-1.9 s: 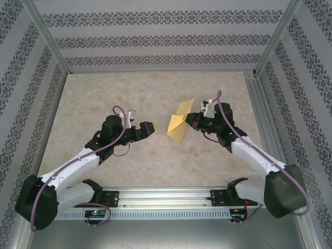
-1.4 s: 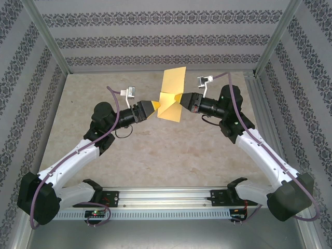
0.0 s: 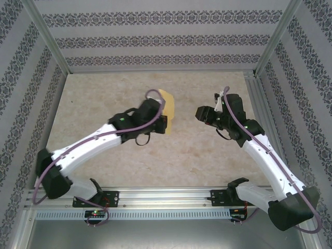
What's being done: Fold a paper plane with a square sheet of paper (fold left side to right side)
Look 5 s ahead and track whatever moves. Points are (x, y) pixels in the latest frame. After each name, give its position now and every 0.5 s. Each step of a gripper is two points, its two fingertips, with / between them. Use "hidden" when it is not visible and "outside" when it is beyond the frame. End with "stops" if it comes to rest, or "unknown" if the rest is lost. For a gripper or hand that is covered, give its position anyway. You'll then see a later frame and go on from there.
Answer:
yellow paper sheet: (165, 111) (165, 122) (164, 133) (163, 142) (163, 142) (163, 142) (164, 142) (164, 142) (165, 141) stops
robot's left gripper: (164, 123)/(165, 123) (158, 143)/(159, 144) (169, 144)/(179, 149) (141, 138)/(153, 136) (145, 138)/(157, 134) (148, 141)/(158, 138) (150, 144)/(159, 141) (153, 143)/(160, 141) (156, 142)/(158, 142) (159, 140)/(159, 140) (160, 140)/(160, 140)
robot's right gripper: (196, 112)/(203, 115) (222, 126)/(230, 131) (213, 133)/(220, 138) (176, 131)/(182, 134) (167, 126)/(173, 129) (167, 128)/(174, 131) (167, 128)/(174, 131) (167, 128)/(173, 130) (166, 128)/(173, 130) (165, 139)/(173, 139) (156, 155)/(165, 151)

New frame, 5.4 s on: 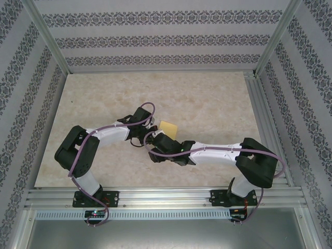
robot's left gripper: (160, 141)/(160, 140) (160, 141)/(160, 140) (157, 140)/(161, 138) (159, 127)/(162, 126) (166, 130)/(167, 129) (166, 132)/(167, 132) stops
robot's right gripper: (152, 154)/(160, 150) (158, 152)/(161, 150) (161, 151)/(161, 151) (163, 151)/(163, 151) (163, 149)/(163, 149) (167, 147)/(167, 147) (170, 146)/(170, 146) stops

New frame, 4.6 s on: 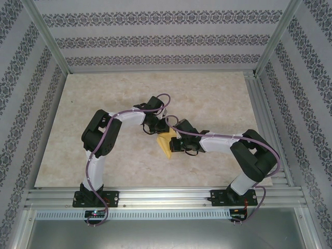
robot's left gripper: (167, 132)/(168, 132) (167, 132)/(168, 132) (168, 132)/(168, 132) (166, 132)/(168, 132) (160, 123)/(161, 123) (165, 140)/(166, 139) (167, 143)/(168, 143) (165, 145)/(166, 144) stops
robot's right gripper: (171, 147)/(171, 147) (171, 147)/(171, 147) (172, 148)/(172, 148) (172, 148)/(172, 148) (172, 148)/(172, 148) (172, 148)/(172, 148) (172, 148)/(172, 148) (170, 148)/(170, 148) (170, 148)/(170, 148) (173, 143)/(177, 143) (163, 153)/(165, 153)

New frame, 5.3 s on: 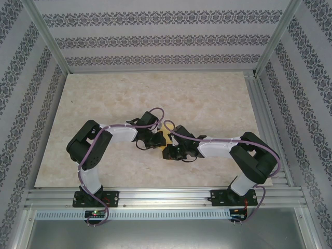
robot's left gripper: (164, 146)/(165, 146) (164, 146)/(165, 146) (163, 145)/(165, 144) (165, 144)/(167, 143) (167, 148)/(168, 147) (166, 150)/(166, 150) (163, 147)/(164, 146) (161, 142)/(162, 141) (157, 138)/(159, 138) (150, 132)/(153, 131) (143, 124)/(149, 121)
robot's right gripper: (163, 157)/(166, 157) (165, 158)/(168, 158) (167, 158)/(168, 158) (167, 158)/(167, 159) (167, 159)/(167, 159) (167, 159)/(167, 159) (167, 158)/(167, 158) (167, 158)/(167, 158) (167, 157)/(167, 158) (167, 158)/(167, 158) (172, 141)/(176, 142)

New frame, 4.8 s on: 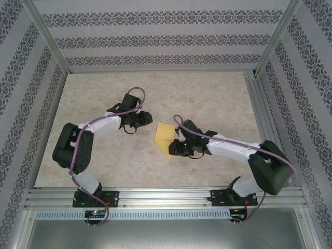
robot's left gripper: (145, 123)/(150, 121) (142, 138)/(148, 135) (147, 142)/(154, 138) (153, 140)/(158, 137) (156, 140)/(160, 138) (159, 139)/(161, 138) (161, 138)/(162, 138) stops
robot's right gripper: (170, 153)/(173, 153) (168, 141)/(171, 141) (167, 142)/(170, 142) (168, 144)/(171, 144) (168, 143)/(171, 144) (169, 143)/(172, 143) (170, 145)/(171, 145) (169, 149)/(170, 149) (167, 147)/(169, 147) (165, 148)/(169, 148) (163, 149)/(169, 149)

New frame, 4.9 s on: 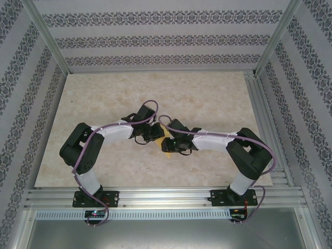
robot's right gripper: (164, 149)/(169, 149) (164, 150)/(170, 149) (165, 153)/(169, 152) (165, 154)/(168, 153) (166, 155)/(168, 154) (167, 157)/(169, 157) (167, 157)/(169, 157) (165, 153)/(169, 152) (165, 151)/(170, 150) (165, 151)/(168, 150) (164, 150)/(165, 149)

